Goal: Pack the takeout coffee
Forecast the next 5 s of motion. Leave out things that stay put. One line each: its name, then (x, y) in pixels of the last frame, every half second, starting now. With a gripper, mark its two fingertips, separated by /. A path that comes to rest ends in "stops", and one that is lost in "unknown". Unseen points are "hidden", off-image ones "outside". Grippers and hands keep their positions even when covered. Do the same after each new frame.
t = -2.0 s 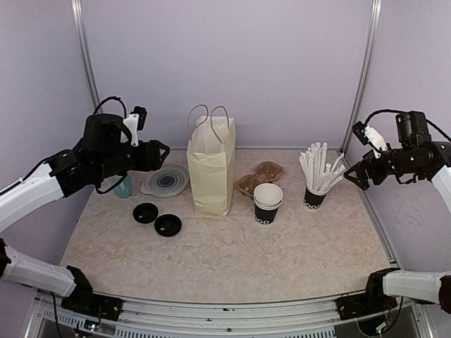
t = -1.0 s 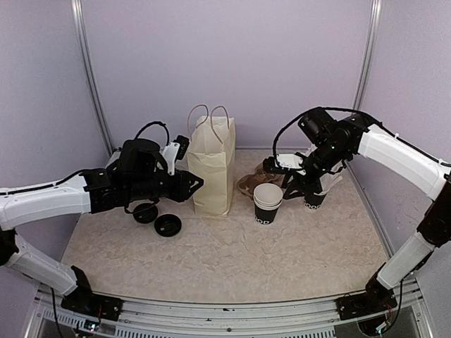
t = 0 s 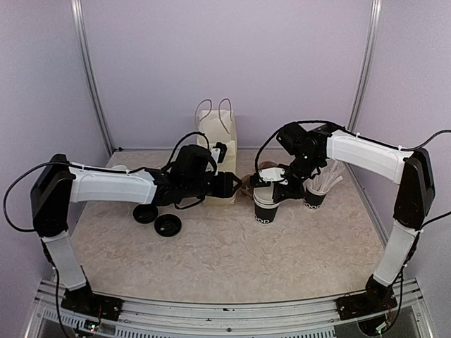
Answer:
cream paper bag: (217, 156) (216, 156) (216, 156) (216, 156) (217, 156) (222, 150) (226, 149) (228, 148) stops
black paper coffee cup: (267, 201) (267, 201) (268, 200) (262, 190) (266, 195) (269, 193) (270, 195) (272, 193) (271, 191) (272, 189) (273, 186)
black paper coffee cup: (266, 207) (266, 207) (268, 206) (260, 197) (265, 202) (267, 199) stops
robot's left gripper: (228, 182)/(241, 183) (221, 195)/(235, 196) (217, 197)/(232, 199) (230, 186)/(249, 187) (232, 193)/(246, 188) (242, 194)/(256, 188) (247, 191)/(259, 185) (249, 190)/(261, 185) (253, 191)/(264, 186) stops
robot's right gripper: (275, 202)/(275, 199) (274, 204)/(273, 200) (273, 204)/(273, 203) (267, 188)/(267, 188) (270, 192)/(270, 192) (271, 192)/(271, 192) (272, 193)/(272, 192) (273, 192)/(273, 192) (273, 189)/(273, 189) stops

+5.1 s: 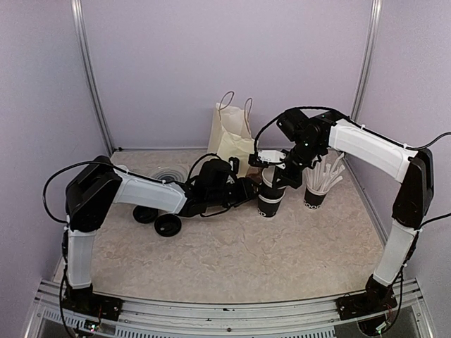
cream paper bag: (230, 147) (227, 149) (219, 153) stops
black paper coffee cup: (273, 186) (273, 184) (256, 212) (234, 231) (229, 234) stops
black plastic lid: (168, 225) (168, 225) (168, 225) (168, 225) (168, 225) (168, 225) (167, 224) (165, 219) (182, 180) (190, 150) (214, 160)
robot's left gripper: (252, 194)/(262, 189) (238, 188)/(251, 184) (185, 200)/(205, 199) (158, 229)/(177, 229) (162, 230)/(180, 232) (178, 224)/(190, 228) (175, 228)/(184, 231) (176, 222)/(178, 223) (204, 200)/(206, 200) (194, 145)/(195, 145) (215, 153)/(214, 152)
robot's right gripper: (274, 187)/(274, 186) (282, 175)/(282, 175) (265, 213)/(265, 212) (240, 237)/(240, 237) (238, 244)/(232, 233) (272, 208)/(270, 197) (277, 208)/(276, 198) (277, 205)/(276, 196) (270, 154)/(275, 137) (253, 137)/(252, 119) (229, 186)/(229, 152)

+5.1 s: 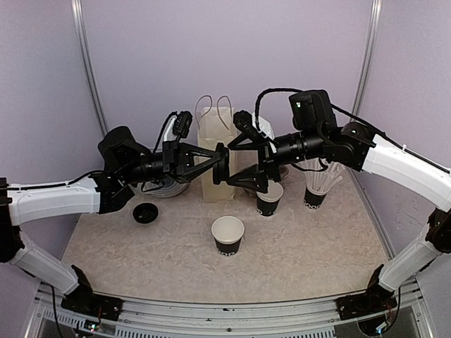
black plastic lid: (221, 163) (225, 165) (227, 164) (221, 173) (196, 224) (119, 272) (96, 278) stops
black plastic lid: (145, 213) (145, 213) (145, 213) (145, 213) (145, 213) (145, 213) (145, 213) (145, 213) (146, 213) (150, 212) (159, 205)
robot's left gripper: (220, 157)/(219, 156) (224, 158)/(223, 157) (227, 158)/(226, 157) (226, 158)/(225, 156) (203, 173)/(204, 167) (178, 205)/(192, 199) (152, 235)/(172, 234) (154, 214)/(169, 213) (155, 214)/(167, 215) (157, 214)/(165, 215) (170, 209)/(172, 209)
robot's right gripper: (227, 181)/(229, 147) (228, 180)/(232, 148) (228, 175)/(232, 149) (228, 172)/(232, 151) (240, 186)/(240, 163) (241, 200)/(240, 179) (249, 207)/(247, 185) (252, 202)/(252, 183) (258, 201)/(257, 181) (258, 199)/(258, 179) (262, 182)/(264, 163)

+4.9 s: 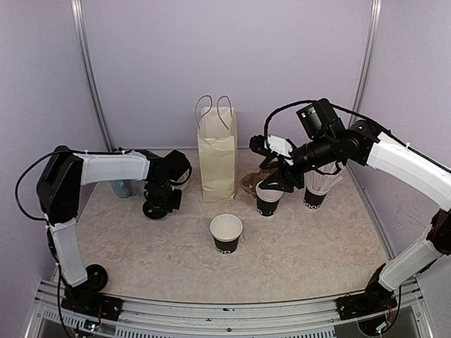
black plastic lid: (155, 209) (190, 170) (203, 164) (208, 162) (209, 161) (211, 165) (220, 181) (227, 200) (228, 213) (229, 222) (229, 222)
robot's left gripper: (167, 211)/(170, 211) (196, 164)/(197, 163) (203, 153)/(202, 152) (206, 152)/(204, 150) (207, 151)/(205, 150) (208, 153)/(205, 149) (189, 168)/(189, 156) (179, 201)/(188, 192) (181, 209)/(191, 201) (181, 211)/(192, 203) (189, 216)/(195, 212)
robot's right gripper: (261, 186)/(262, 167) (258, 162)/(261, 135) (226, 174)/(228, 146) (214, 171)/(219, 144) (208, 175)/(216, 148) (209, 172)/(214, 152) (232, 193)/(233, 170) (233, 211)/(230, 191) (232, 226)/(228, 206) stops

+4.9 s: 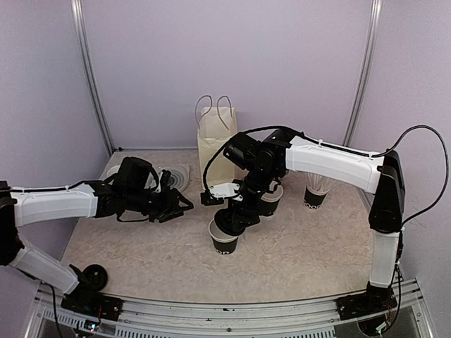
black paper coffee cup: (225, 234) (226, 234) (232, 237) stops
black plastic lid: (229, 222) (230, 222) (233, 225) (233, 227) stops
robot's left gripper: (183, 212)/(192, 206) (206, 239)/(211, 236) (216, 236)/(221, 233) (217, 236)/(221, 234) (219, 235)/(223, 233) (216, 237)/(220, 234) (203, 229)/(212, 224) (208, 220)/(218, 213) (213, 221)/(224, 214) (219, 223)/(228, 217) (218, 218)/(228, 212)
robot's right gripper: (234, 230)/(231, 211) (235, 230)/(232, 211) (238, 233)/(234, 214) (238, 236)/(233, 217) (239, 237)/(234, 217) (236, 239)/(230, 215) (237, 236)/(230, 209) (262, 216)/(264, 205) (259, 225)/(262, 219) (252, 221)/(254, 216) (251, 225)/(252, 220)

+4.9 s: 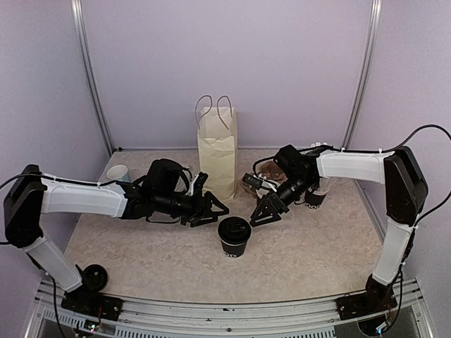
black paper coffee cup: (234, 237) (234, 237) (234, 237) (235, 236) (235, 234) (235, 234) (235, 234) (235, 234) (236, 233) (237, 231) (238, 228)
black plastic lid: (234, 230) (234, 230) (234, 229) (235, 228) (235, 226) (235, 226) (235, 226) (235, 225) (236, 224) (237, 223) (238, 219)
robot's left gripper: (217, 219)/(228, 212) (219, 227)/(227, 222) (222, 226)/(227, 224) (224, 224)/(229, 223) (229, 217)/(238, 216) (220, 217)/(237, 216) (205, 230)/(215, 226) (211, 230)/(220, 225) (213, 229)/(222, 224) (214, 229)/(223, 224) (215, 223)/(225, 219)
robot's right gripper: (251, 225)/(253, 219) (250, 230)/(251, 224) (250, 233)/(252, 229) (251, 233)/(253, 231) (250, 233)/(252, 227) (253, 233)/(256, 223) (258, 223)/(260, 216) (254, 222)/(256, 217) (252, 227)/(254, 221) (252, 228)/(255, 224) (252, 224)/(255, 220)

